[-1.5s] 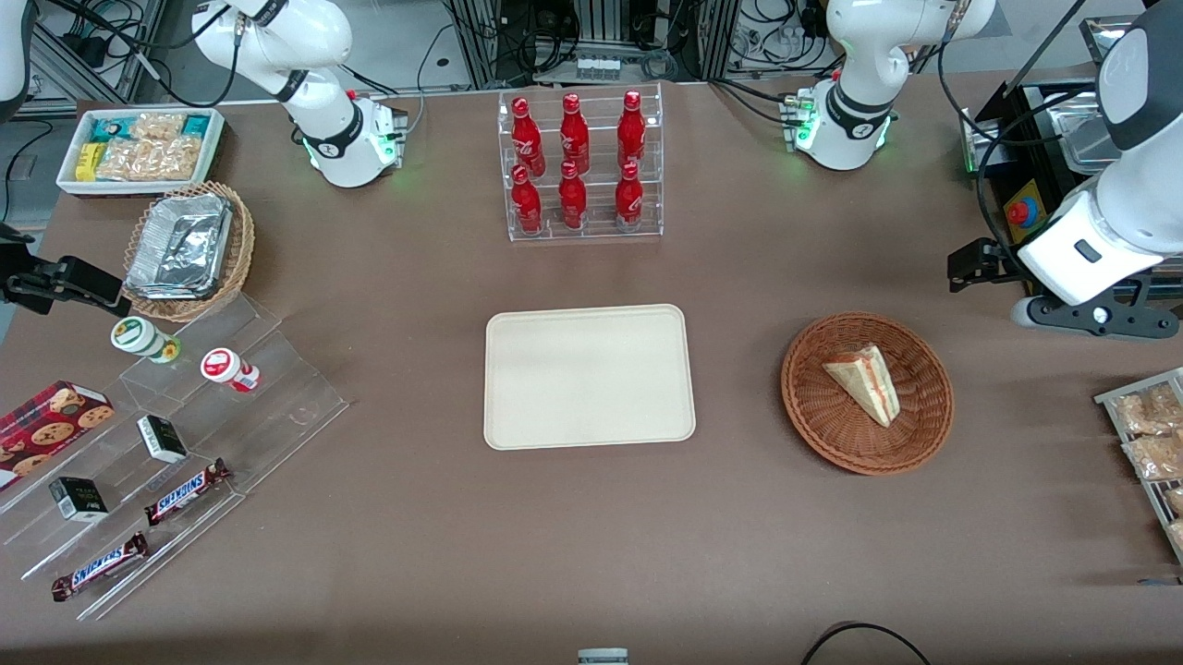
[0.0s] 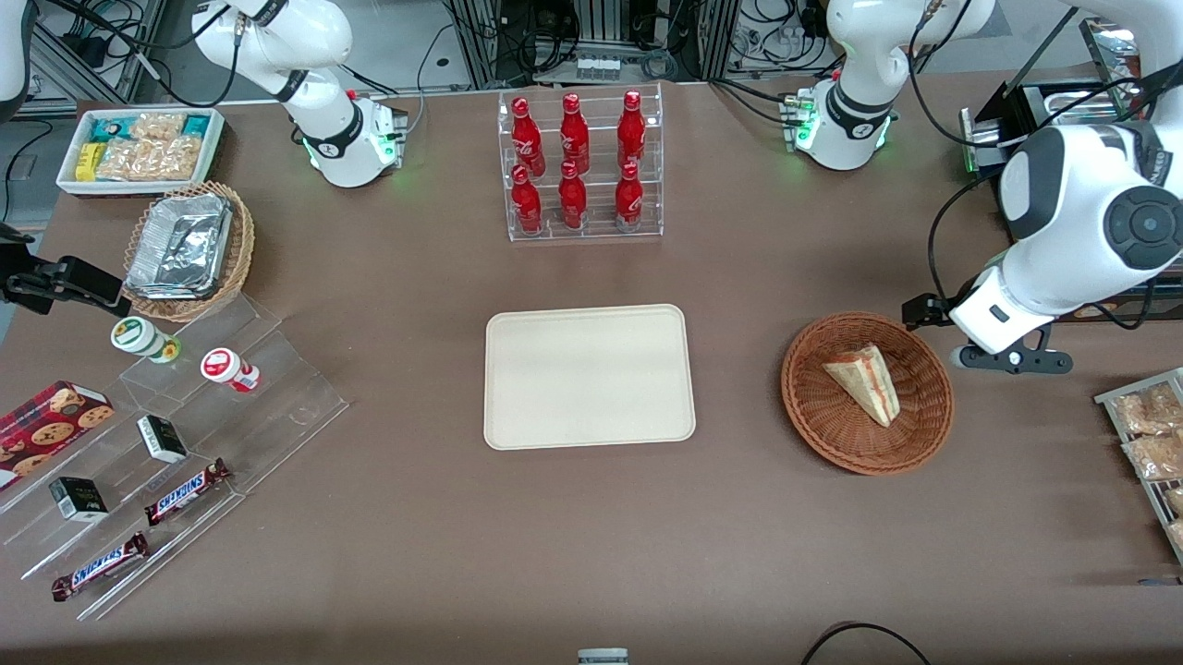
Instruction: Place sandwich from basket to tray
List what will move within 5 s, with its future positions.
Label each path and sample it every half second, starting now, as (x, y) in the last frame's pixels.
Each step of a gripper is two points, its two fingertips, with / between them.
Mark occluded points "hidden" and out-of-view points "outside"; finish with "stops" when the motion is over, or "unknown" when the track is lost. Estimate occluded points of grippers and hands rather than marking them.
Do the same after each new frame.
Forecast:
wedge sandwich: (863, 382) (863, 382) (863, 382) (863, 382) (863, 382) (863, 382) (862, 378) (833, 369) (762, 370) (698, 374) (648, 377)
gripper: (911, 325)/(973, 329) (895, 342)/(950, 331) (883, 361)/(929, 338) (865, 375)/(908, 350) (853, 381)/(891, 354) (852, 377)/(880, 355) (853, 369)/(865, 360) (845, 355)/(852, 350) (761, 343)/(769, 340) (675, 347)/(684, 345) (616, 345)/(624, 343)

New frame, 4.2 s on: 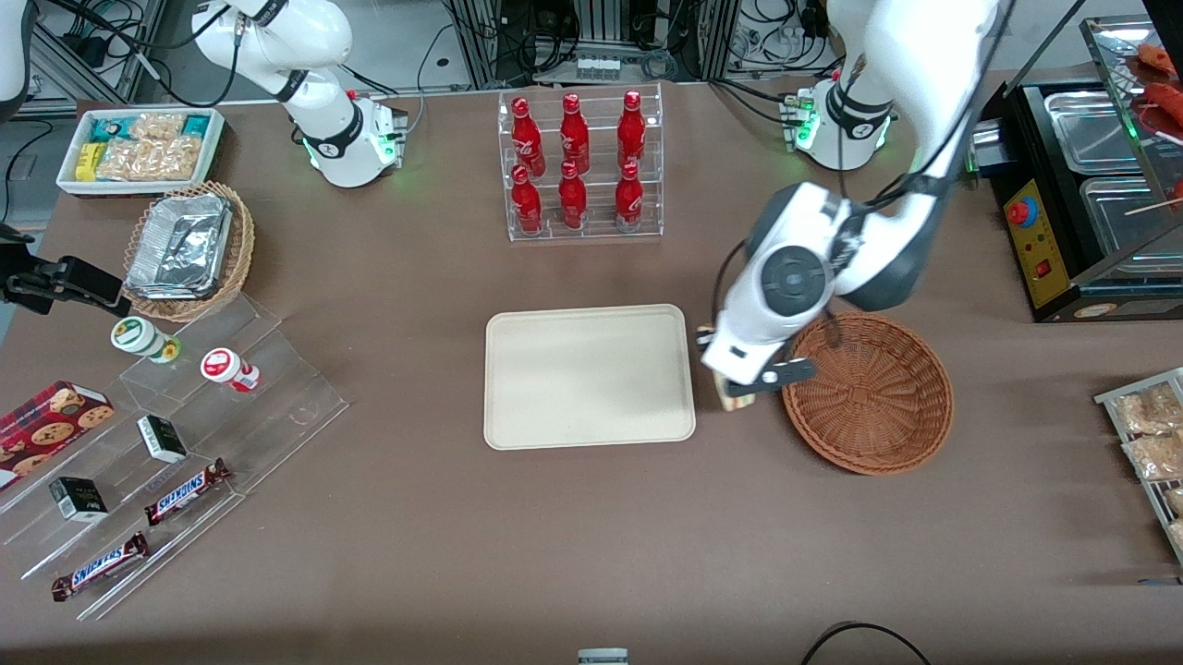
wedge sandwich: (728, 373) (679, 375) (629, 377) (595, 378) stops
gripper: (723, 344)/(731, 342) (647, 345)/(655, 343) (602, 348)/(610, 347) (586, 359)/(594, 357) (585, 356)/(593, 355) (578, 358)/(601, 353) (556, 359)/(604, 347) (575, 352)/(627, 337) (668, 362)/(725, 342) (769, 353)/(831, 341) (840, 326)/(906, 323)

